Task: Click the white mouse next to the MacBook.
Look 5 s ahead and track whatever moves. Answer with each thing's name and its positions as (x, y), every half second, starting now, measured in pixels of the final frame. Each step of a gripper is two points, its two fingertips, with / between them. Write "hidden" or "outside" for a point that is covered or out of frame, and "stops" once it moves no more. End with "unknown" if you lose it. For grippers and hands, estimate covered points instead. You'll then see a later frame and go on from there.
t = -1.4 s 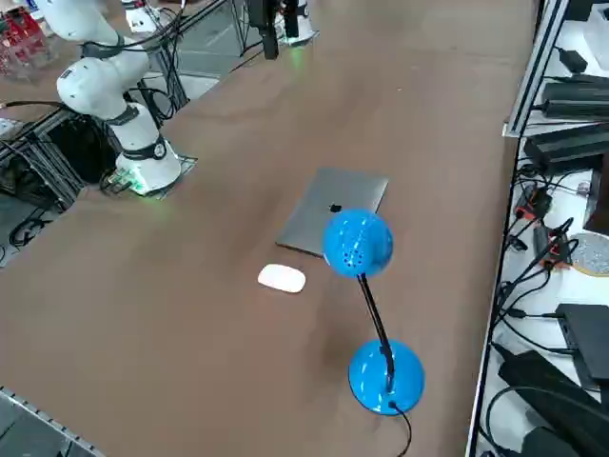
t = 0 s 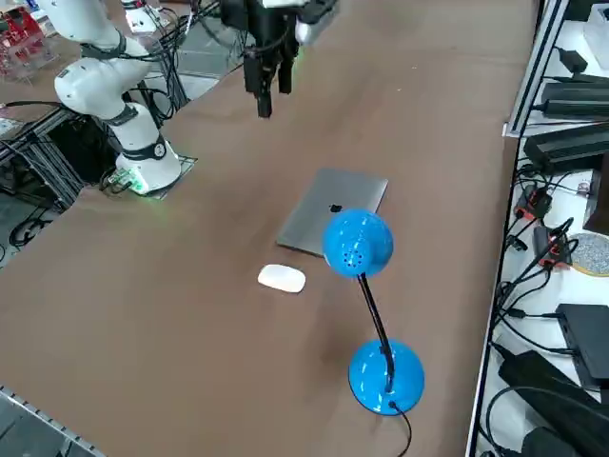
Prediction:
gripper: (265, 118)/(284, 95) (266, 162)/(277, 149) (270, 197)/(272, 194) (266, 228)/(267, 228) (269, 250)/(269, 250) (273, 262)/(274, 261) (273, 263)/(274, 263) (273, 264)/(273, 264) (273, 264)/(276, 259) (267, 233)/(283, 208) (276, 158)/(295, 130)

